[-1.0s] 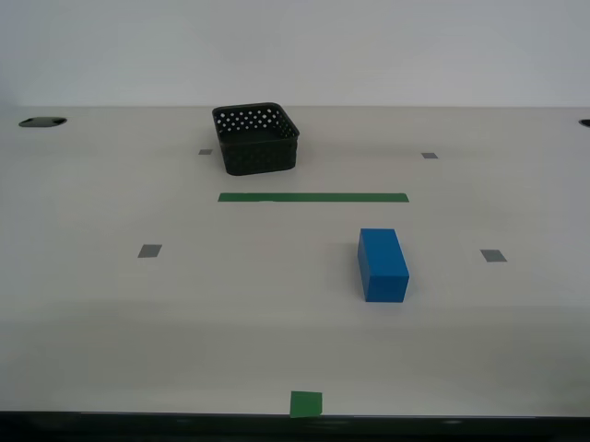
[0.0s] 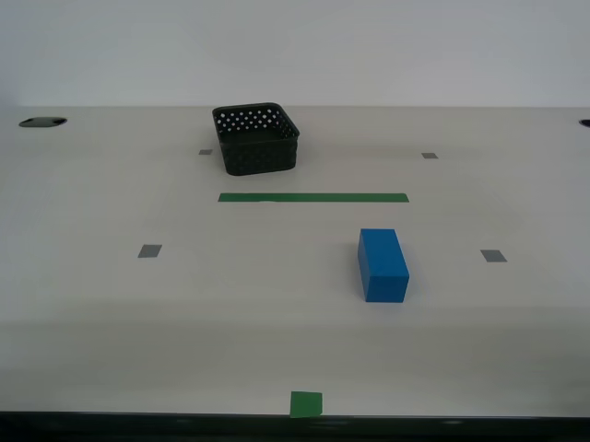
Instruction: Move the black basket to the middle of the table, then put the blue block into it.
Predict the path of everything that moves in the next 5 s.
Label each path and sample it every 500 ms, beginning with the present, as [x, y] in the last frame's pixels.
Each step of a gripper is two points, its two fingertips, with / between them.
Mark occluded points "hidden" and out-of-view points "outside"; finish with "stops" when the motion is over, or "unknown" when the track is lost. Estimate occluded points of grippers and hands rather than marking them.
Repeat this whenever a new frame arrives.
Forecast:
black perforated basket: [256, 139] [256, 139] [256, 139] [256, 139] [256, 139] [256, 139] [256, 139] [255, 140] [265, 138] [292, 140] [297, 174]
left gripper: outside outside outside [159, 29]/[163, 28] [217, 112]/[222, 109] [212, 128]/[225, 124] [207, 144]/[228, 138] [208, 154]/[227, 148] [224, 148]/[230, 145] [242, 141]/[248, 139] [243, 170]/[254, 168]

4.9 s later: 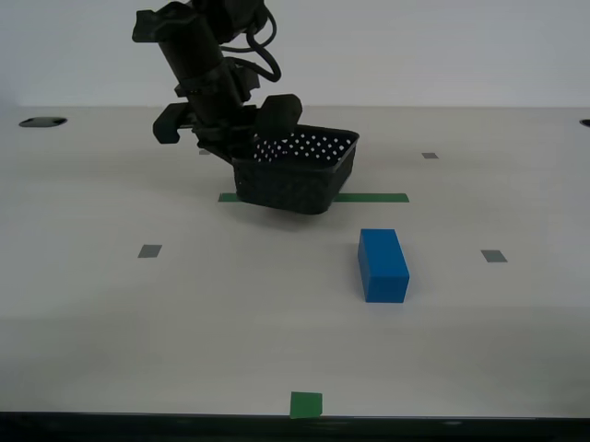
black perforated basket: [296, 169] [304, 195] stops
blue block: [383, 265] [383, 265] [383, 265] [383, 265] [383, 265] [388, 266] [387, 264] [341, 161] [311, 106] [312, 134] [321, 171]
left gripper: [242, 170]/[250, 168] [244, 170]/[272, 168] [240, 115]/[256, 112] [235, 109]/[242, 107] [232, 110]/[240, 109] [231, 110]/[239, 109] [229, 111]/[236, 110] [148, 114]/[158, 114] [93, 116]/[113, 117] [87, 116]/[120, 117] [87, 115]/[122, 116]
right gripper: outside outside [509, 78]/[514, 84] [422, 147]/[438, 154] [364, 215]/[416, 222] [357, 273]/[412, 270] [361, 268]/[400, 259] [318, 161]/[356, 158] [289, 103]/[327, 103] [285, 119]/[324, 119] [279, 118]/[324, 123]

